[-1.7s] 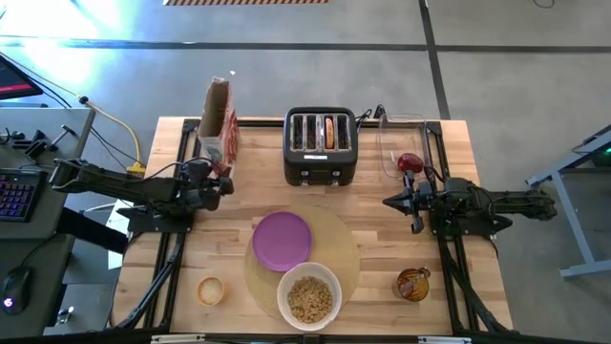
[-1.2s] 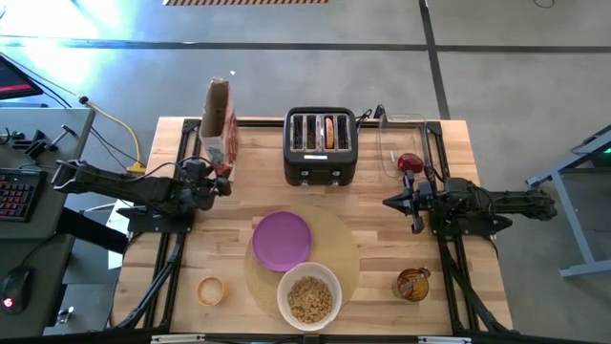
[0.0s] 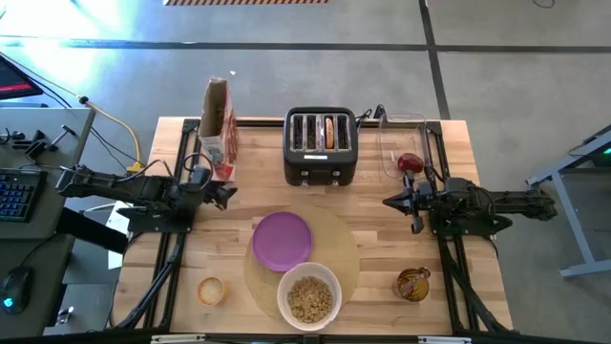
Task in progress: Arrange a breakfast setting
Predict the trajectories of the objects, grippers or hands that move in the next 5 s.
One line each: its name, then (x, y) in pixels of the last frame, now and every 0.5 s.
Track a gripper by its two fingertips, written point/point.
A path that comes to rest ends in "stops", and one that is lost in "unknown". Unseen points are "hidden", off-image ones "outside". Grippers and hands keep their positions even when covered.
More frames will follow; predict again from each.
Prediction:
robot's left gripper: (226, 183)/(237, 189) (239, 179)/(245, 189) (244, 179)/(248, 193) (247, 184)/(247, 199) (245, 179)/(245, 197) (245, 176)/(245, 195) (249, 177)/(249, 197) stops
robot's right gripper: (384, 202)/(384, 202) (384, 202)/(384, 202) (384, 203)/(384, 203) (384, 202)/(384, 202) (384, 201)/(384, 201) (384, 200)/(384, 200) (396, 187)/(396, 187) (392, 176)/(392, 176) (367, 151)/(367, 151) stops

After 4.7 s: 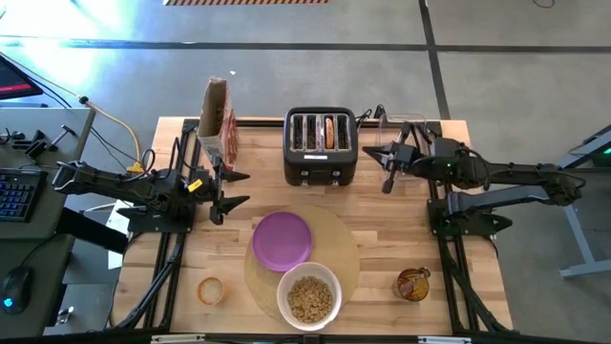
robot's right gripper: (363, 149)/(363, 149) (362, 155)/(362, 155) (362, 157)/(362, 157) (360, 159)/(360, 159) (346, 148)/(346, 148) (335, 127)/(338, 124) (315, 115)/(325, 107) (319, 117)/(330, 112) (321, 124)/(331, 121) (322, 130)/(333, 126) (323, 130)/(331, 127)

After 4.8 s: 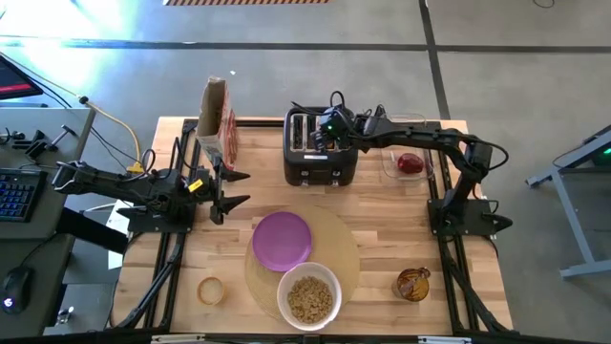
bagel half: (329, 133) (330, 133) (331, 134) (331, 133) (328, 131) (323, 130) (317, 135) (306, 167) (301, 198) (283, 225) (274, 238)
robot's right gripper: (323, 129)/(333, 126) (324, 130)/(329, 128) (325, 129)/(329, 128) (326, 128)/(328, 128) (327, 119)/(330, 118) (328, 115)/(331, 114) (317, 137)/(319, 136) (308, 168)/(310, 165) (301, 193)/(303, 190) (282, 223)/(283, 221) (274, 234)/(275, 231)

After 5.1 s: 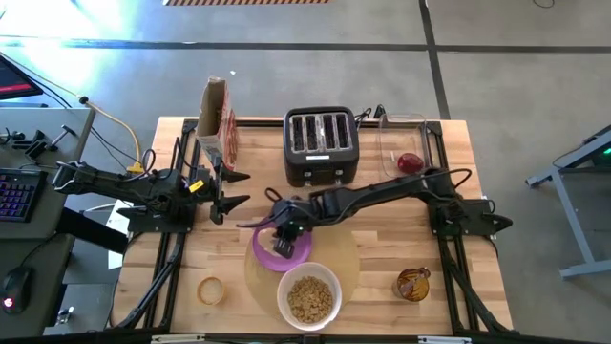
robot's left gripper: (250, 177)/(250, 196) (250, 178)/(250, 196) (251, 178)/(251, 197) (251, 178)/(251, 197) (251, 179)/(251, 197) (249, 181)/(249, 200) (245, 185)/(244, 204) (242, 193)/(239, 213) stops
robot's right gripper: (274, 235)/(275, 232) (274, 238)/(275, 235) (272, 238)/(273, 235) (272, 235)/(275, 228) (284, 227)/(287, 220) (304, 207)/(308, 200) (338, 179)/(343, 172) (370, 164)/(376, 158) (390, 142)/(397, 138) (407, 150)/(413, 145) (409, 148)/(415, 143)

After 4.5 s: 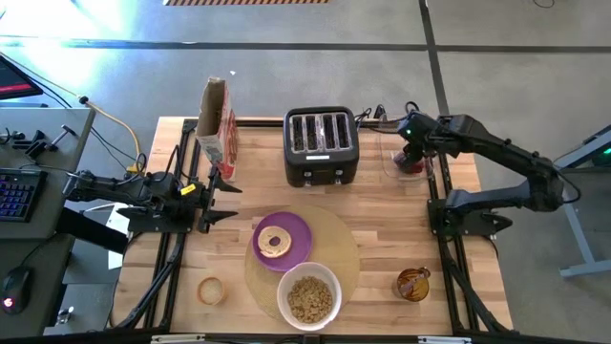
red apple: (411, 163) (411, 163) (411, 163) (411, 163) (411, 163) (411, 163) (411, 166) (410, 166) (408, 158) (406, 140) (380, 149)
robot's right gripper: (407, 150)/(413, 145) (409, 148)/(415, 143) (404, 155)/(409, 150) (406, 164)/(416, 155) (402, 166)/(417, 150) (402, 170)/(416, 153) (401, 172)/(413, 156) (401, 169)/(412, 159) (400, 159)/(411, 149) (397, 146)/(410, 137) (374, 147)/(385, 137)

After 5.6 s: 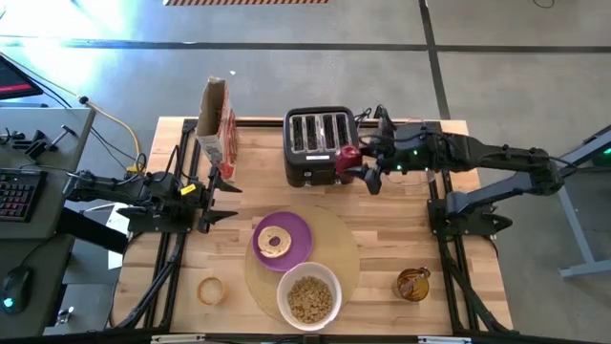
red apple: (348, 161) (317, 190) (301, 211) (299, 219) (298, 222) stops
robot's right gripper: (346, 169)/(352, 155) (315, 200)/(320, 183) (298, 221)/(302, 204) (294, 228)/(299, 212) (293, 232)/(298, 216) (292, 235)/(297, 218) (291, 239)/(297, 217) (291, 239)/(297, 216) (298, 235)/(305, 212) (321, 237)/(330, 215) (356, 251)/(368, 229)

